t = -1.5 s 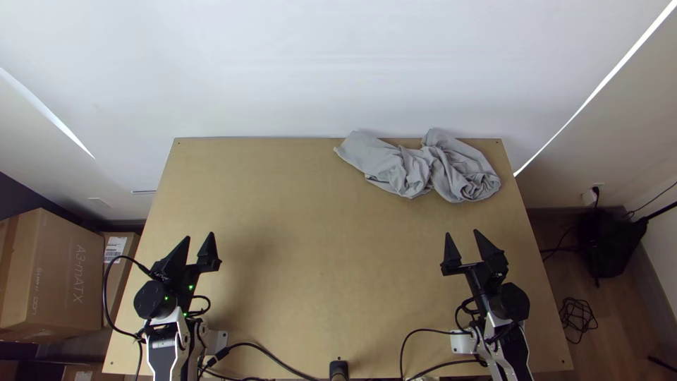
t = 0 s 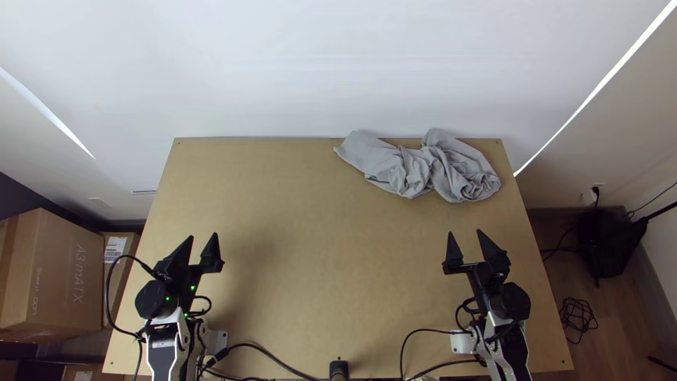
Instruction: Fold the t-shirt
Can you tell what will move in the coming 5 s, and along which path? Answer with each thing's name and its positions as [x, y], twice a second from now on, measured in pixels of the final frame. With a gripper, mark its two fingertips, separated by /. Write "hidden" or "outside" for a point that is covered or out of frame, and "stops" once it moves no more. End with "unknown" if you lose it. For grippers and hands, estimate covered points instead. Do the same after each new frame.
robot's left gripper: [195, 237]/[221, 235] [193, 233]/[221, 232] [200, 191]/[229, 192] [247, 163]/[273, 164] [281, 150]/[305, 151] [295, 147]/[318, 147] [321, 155]/[342, 155] [342, 164]/[363, 164] [348, 165]/[369, 166] stops
robot's right gripper: [448, 231]/[478, 229] [458, 218]/[491, 214] [455, 163]/[490, 159] [440, 128]/[465, 133] [437, 134]/[454, 152] [424, 150]/[440, 169] [420, 158]/[437, 176] [419, 171]/[438, 190] [417, 184]/[436, 202] [420, 193]/[440, 211] [427, 192]/[446, 211]

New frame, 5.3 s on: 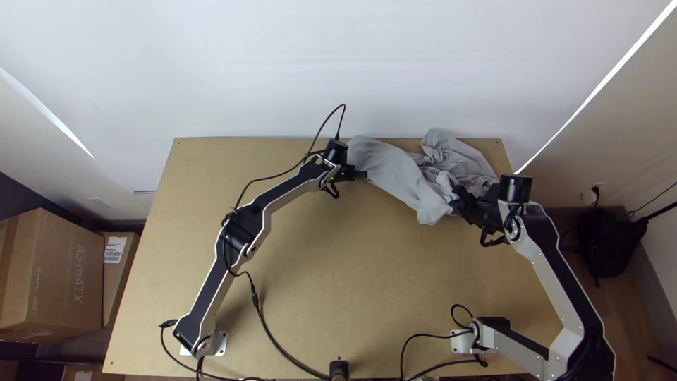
grey t-shirt: [426, 175] [425, 178] [409, 199] [396, 216] stops
robot's left gripper: [345, 171]/[368, 173] [317, 159]/[343, 161] [289, 201]/[289, 201] [281, 236]/[285, 237] [282, 235]/[286, 236] [280, 233]/[280, 233] [280, 233]/[280, 233] [280, 233]/[280, 233] [265, 229]/[291, 234] [251, 227]/[277, 235] [257, 235]/[280, 252]
robot's right gripper: [440, 191]/[457, 211] [450, 188]/[467, 208] [425, 221]/[447, 234] [412, 255]/[438, 265] [414, 222]/[442, 232] [411, 234]/[440, 250] [399, 236]/[427, 252] [395, 241]/[422, 255] [401, 241]/[429, 254] [413, 232]/[440, 248] [413, 230]/[440, 246]

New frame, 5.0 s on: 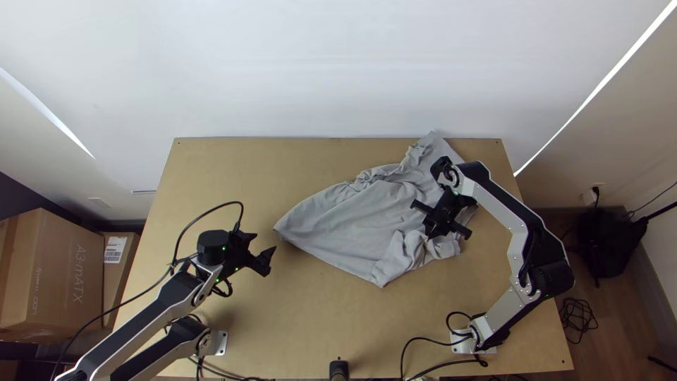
grey t-shirt: [392, 217] [392, 217] [392, 216] [392, 215] [390, 210] [384, 197] [374, 177] [351, 128] [360, 144] [348, 237] [333, 290]
robot's left gripper: [257, 235]/[280, 252] [269, 236]/[291, 252] [271, 237]/[293, 252] [279, 230]/[301, 246] [259, 222]/[284, 233] [248, 206]/[276, 217] [224, 171]/[254, 176] [177, 94]/[215, 97] [63, 62]/[116, 69] outside [165, 208]/[198, 208]
robot's right gripper: [413, 230]/[440, 246] [413, 231]/[439, 246] [415, 231]/[441, 247] [416, 230]/[442, 247] [422, 218]/[446, 236] [433, 192]/[460, 204] [447, 142]/[474, 155] [486, 41]/[518, 56] [618, 7]/[642, 23] outside [429, 197]/[452, 197]

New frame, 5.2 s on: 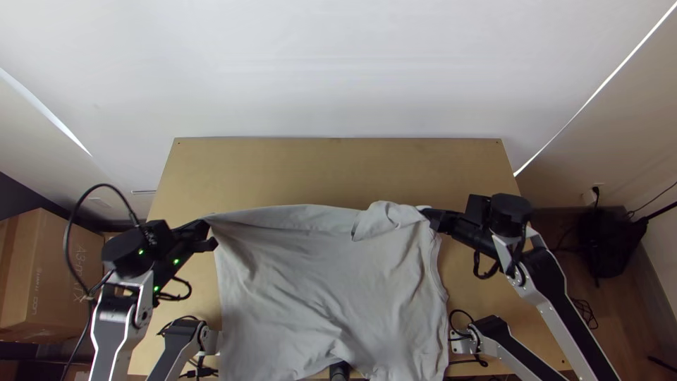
grey t-shirt: [332, 295] [336, 283] [343, 243] [345, 224] stops
robot's left gripper: [199, 218]/[227, 216] [223, 201]/[247, 197] [232, 156]/[255, 151] [239, 145]/[261, 140] [208, 124]/[231, 116] [186, 136]/[211, 129] [182, 139]/[209, 133] [181, 144]/[207, 137] [185, 158]/[213, 154] [202, 248]/[224, 263] [210, 284]/[225, 306]
robot's right gripper: [411, 207]/[433, 209] [412, 181]/[433, 191] [413, 147]/[432, 159] [411, 131]/[429, 143] [437, 130]/[458, 145] [465, 203]/[490, 219] [446, 260]/[472, 271] [435, 264]/[460, 273] [426, 266]/[451, 271] stops

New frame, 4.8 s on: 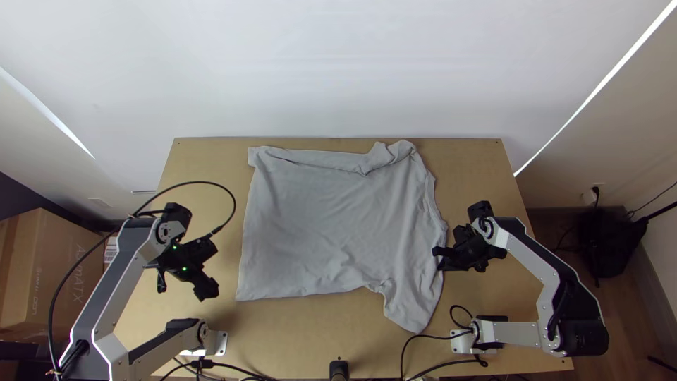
grey t-shirt: [345, 226] [345, 226] [345, 226] [345, 226] [345, 226] [350, 221] [346, 194] [340, 142] [337, 94] [343, 122] [341, 208]
robot's left gripper: [203, 279]/[220, 298] [219, 283]/[234, 305] [230, 286]/[245, 307] [232, 293]/[247, 312] [241, 291]/[256, 309] [239, 260]/[259, 272] [227, 201]/[253, 206] [192, 112]/[226, 114] [158, 35]/[197, 31] [25, 7]/outside outside
robot's right gripper: [426, 265]/[450, 271] [425, 265]/[450, 271] [425, 265]/[450, 270] [425, 264]/[450, 270] [426, 259]/[451, 265] [435, 251]/[459, 256] [443, 196]/[468, 197] [453, 117]/[480, 118] [479, 31]/[515, 35] outside/[647, 4] outside

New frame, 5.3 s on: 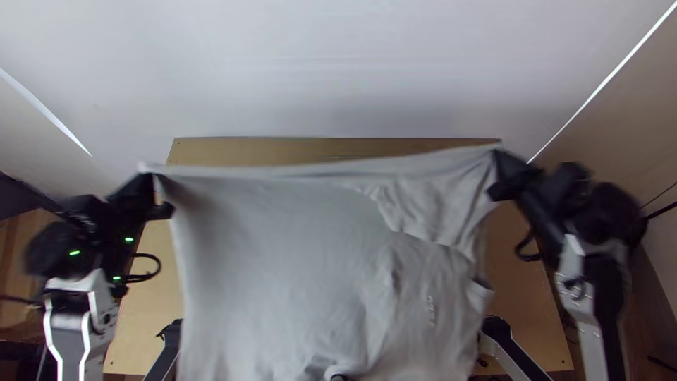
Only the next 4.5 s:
grey t-shirt: [330, 270] [333, 291] [338, 276] [344, 247] [347, 224] [347, 225] [347, 229] stops
robot's left gripper: [139, 170]/[176, 165] [211, 210]/[237, 206] [225, 190]/[250, 186] [234, 164]/[257, 160] [238, 155]/[260, 150] [236, 156]/[257, 150] [234, 172]/[256, 165] [234, 185]/[256, 178] [235, 200]/[257, 193] [231, 201]/[253, 195]
robot's right gripper: [475, 146]/[509, 147] [424, 194]/[448, 199] [424, 179]/[446, 187] [419, 154]/[440, 163] [416, 140]/[436, 149] [419, 146]/[439, 156] [425, 149]/[447, 160] [426, 166]/[448, 177] [424, 184]/[446, 194] [446, 180]/[470, 193]

